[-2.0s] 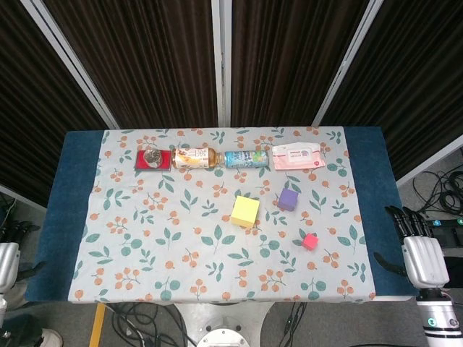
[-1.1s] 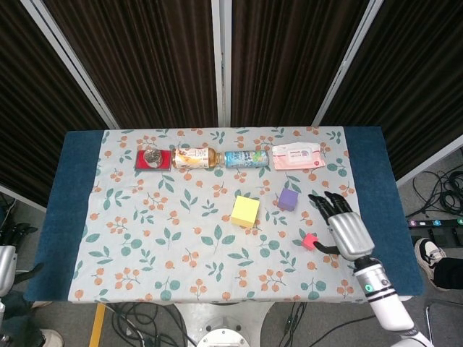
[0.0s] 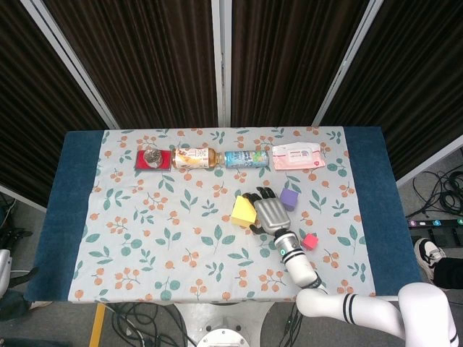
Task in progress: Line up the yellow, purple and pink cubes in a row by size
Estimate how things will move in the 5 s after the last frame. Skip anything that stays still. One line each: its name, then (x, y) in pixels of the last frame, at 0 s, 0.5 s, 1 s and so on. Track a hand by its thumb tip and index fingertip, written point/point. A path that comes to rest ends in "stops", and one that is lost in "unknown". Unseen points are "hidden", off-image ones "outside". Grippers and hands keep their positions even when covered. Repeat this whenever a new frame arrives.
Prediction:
yellow cube: (245, 212) (237, 210) (223, 211) stops
purple cube: (288, 200) (288, 200) (288, 200) (288, 200) (288, 200) (288, 200) (288, 199) (284, 200) (256, 210) (245, 211) (243, 212)
right robot hand: (250, 226)/(242, 194) (242, 223)/(236, 192) (230, 224)/(220, 195) (229, 225)/(214, 191) (268, 209)/(260, 178) (286, 208)/(282, 183) (289, 207)/(286, 185) (285, 208)/(281, 187) (258, 218)/(250, 198) (248, 220)/(240, 200) (245, 220)/(237, 200)

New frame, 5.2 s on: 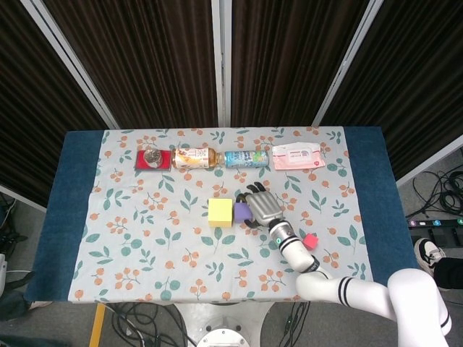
right robot hand: (245, 220)/(237, 200) (245, 220)/(237, 200) (245, 221)/(236, 200) (252, 221)/(243, 197) (259, 223)/(250, 196) (253, 228)/(246, 201) (250, 229)/(243, 201) (255, 228)/(248, 200) (281, 232)/(270, 205) (315, 243)/(299, 220) (319, 247)/(303, 229)

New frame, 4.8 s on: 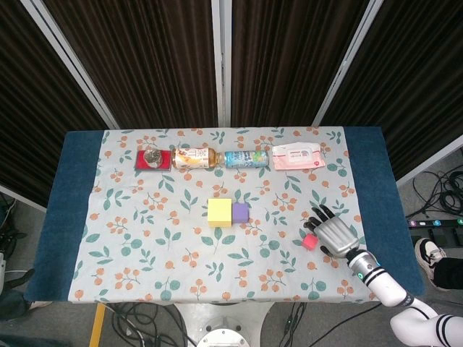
pink cube: (310, 241) (309, 241) (301, 231) (271, 216) (264, 214) (261, 214) (258, 213) stops
right robot hand: (321, 247)/(305, 226) (315, 247)/(302, 233) (305, 236)/(297, 222) (275, 222)/(268, 208) (269, 220)/(263, 205) (265, 220)/(260, 206) (261, 220)/(257, 205) (272, 216)/(266, 194) (271, 216)/(265, 191) (267, 216)/(261, 189) (263, 217)/(258, 191)

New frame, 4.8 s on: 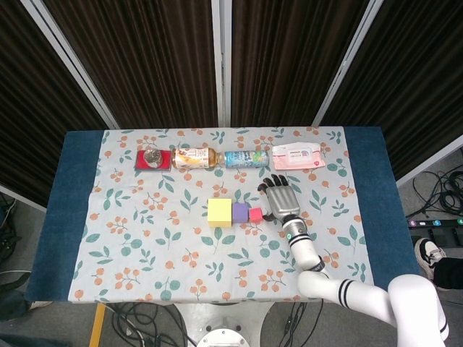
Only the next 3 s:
right robot hand: (263, 216)/(258, 190) (263, 218)/(257, 192) (261, 217)/(255, 191) (260, 216)/(255, 190) (260, 214)/(254, 188) (280, 212)/(275, 184) (308, 209)/(305, 179)

